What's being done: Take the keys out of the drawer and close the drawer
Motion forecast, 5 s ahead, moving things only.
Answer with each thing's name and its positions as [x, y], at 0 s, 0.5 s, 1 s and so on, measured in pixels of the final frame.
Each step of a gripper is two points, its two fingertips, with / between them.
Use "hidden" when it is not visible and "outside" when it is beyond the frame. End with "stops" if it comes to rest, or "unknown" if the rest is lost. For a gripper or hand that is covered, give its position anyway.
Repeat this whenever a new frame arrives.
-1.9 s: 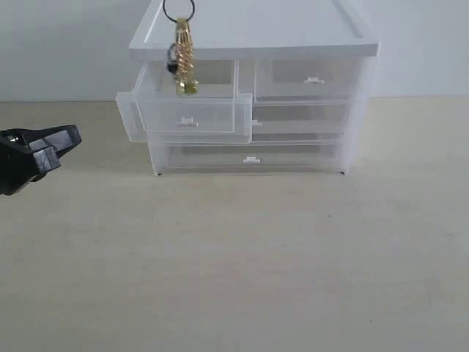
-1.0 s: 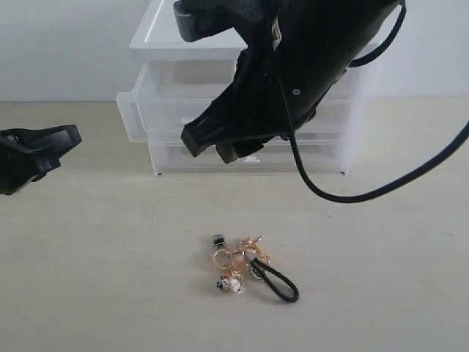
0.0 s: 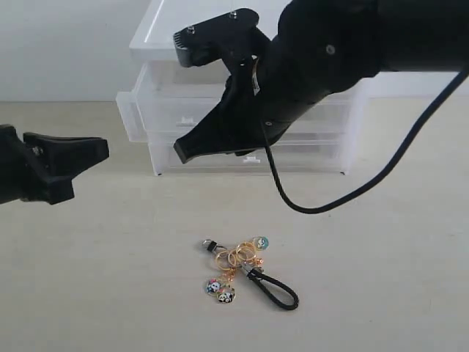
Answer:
small translucent plastic drawer: [188, 107] [188, 107] [193, 91] [195, 85] [197, 81] stops
robot's left gripper: [105, 146]/[107, 147] [140, 132]/[141, 133] [148, 88]/[150, 89] [151, 88]/[153, 89] [150, 76]/[152, 76] [154, 81]/[156, 81] [148, 87]/[150, 87] [135, 106]/[136, 107] [115, 168]/[115, 170] [119, 192]/[119, 195] outside
robot's right gripper: [225, 145]/[225, 145] [221, 139]/[221, 139] [233, 110]/[233, 110] [231, 98]/[231, 98] [226, 91]/[226, 91] [233, 95]/[233, 95] [240, 96]/[240, 96] [267, 115]/[267, 115] [300, 149]/[300, 149] stops

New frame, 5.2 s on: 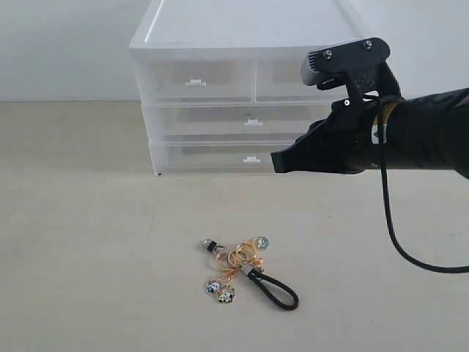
robot's right gripper: [300, 149]/[300, 149] [300, 149]/[300, 149] [300, 149]/[300, 149] [300, 149]/[300, 149] [300, 149]/[300, 149] [300, 149]/[300, 149] [374, 83]/[374, 83] outside outside outside outside

